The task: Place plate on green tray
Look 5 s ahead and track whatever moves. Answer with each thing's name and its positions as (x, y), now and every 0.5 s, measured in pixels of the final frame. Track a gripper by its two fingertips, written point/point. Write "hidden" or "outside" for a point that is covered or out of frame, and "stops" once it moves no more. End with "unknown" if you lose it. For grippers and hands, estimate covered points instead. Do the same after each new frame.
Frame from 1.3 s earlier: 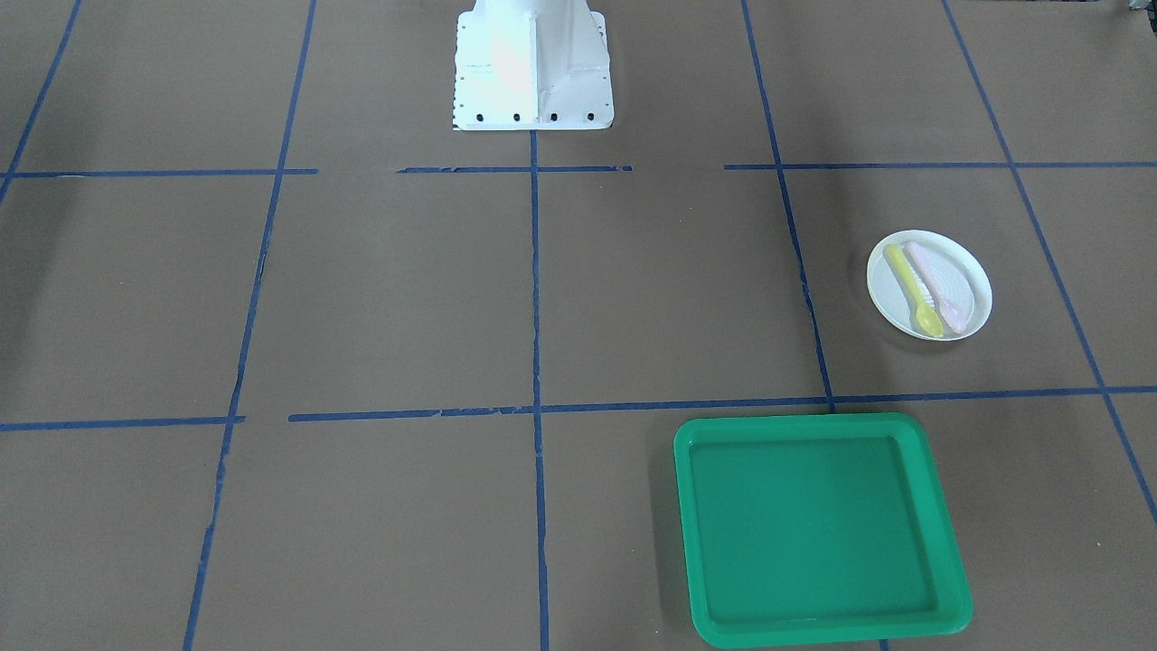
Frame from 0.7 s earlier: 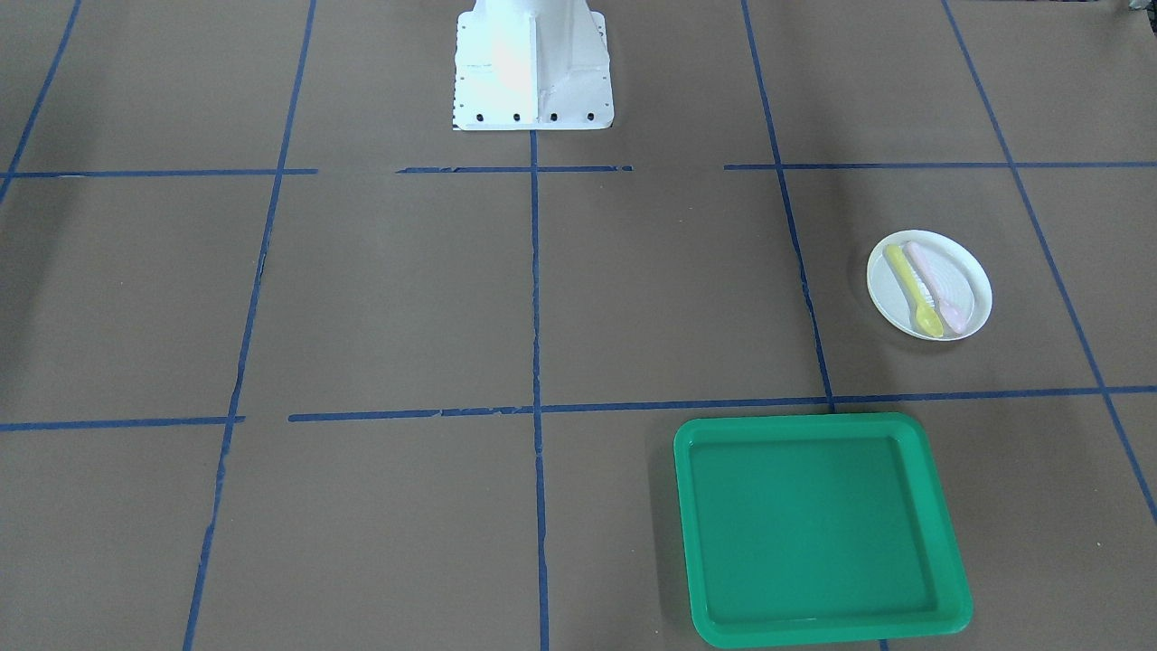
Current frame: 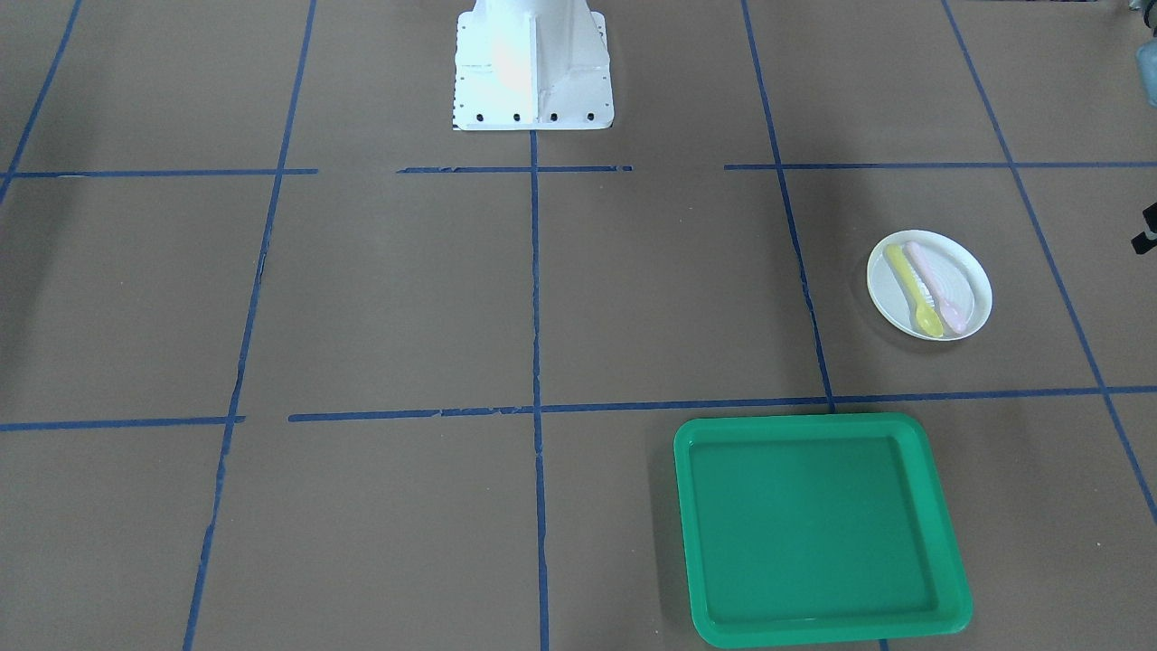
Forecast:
white plate: (929, 284) (929, 284) (928, 284) (926, 284) (923, 284) (922, 266) (922, 228) (899, 298) (871, 393) (843, 486) (830, 497)
yellow plastic spoon: (915, 293) (915, 293) (914, 293) (911, 293) (909, 293) (907, 276) (906, 241) (884, 312) (859, 409) (834, 506) (821, 517)
pink plastic spoon: (938, 289) (938, 289) (937, 289) (934, 288) (931, 288) (928, 271) (926, 237) (905, 305) (879, 397) (852, 488) (838, 495)
robot's left gripper: outside/(1141, 248) (1101, 275)/(1044, 275) (1030, 288)/(980, 290) (999, 289)/(956, 289) (977, 290)/(967, 290) (963, 260)/(962, 260) (973, 226)/(971, 226) (958, 287)/(957, 287) (924, 385)/(923, 386) (895, 451)/(894, 452) (876, 468)/(875, 469)

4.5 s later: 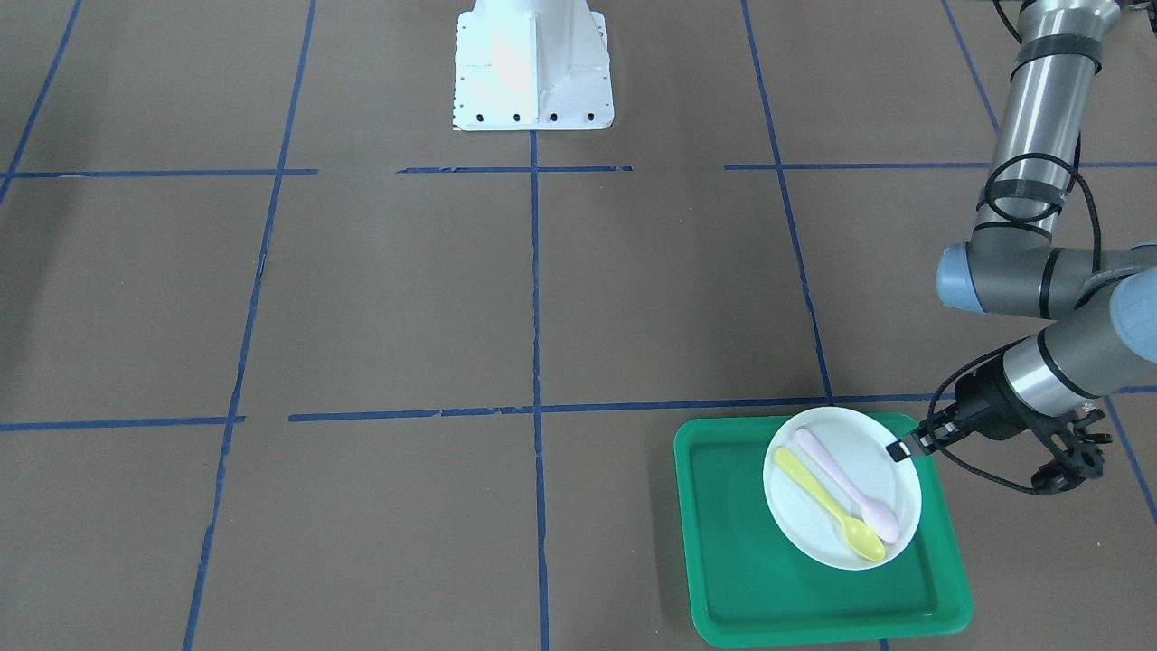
white plate: (842, 488) (830, 498) (817, 507) stops
yellow plastic spoon: (833, 508) (821, 517) (808, 527) stops
pink plastic spoon: (851, 490) (837, 495) (823, 500) stops
robot's left gripper: (894, 452)/(893, 453) (876, 468)/(875, 469) (871, 467)/(865, 471) (893, 451)/(857, 474) (927, 423)/(878, 440) (1034, 367)/(962, 368) outside/(1091, 303) outside outside outside outside

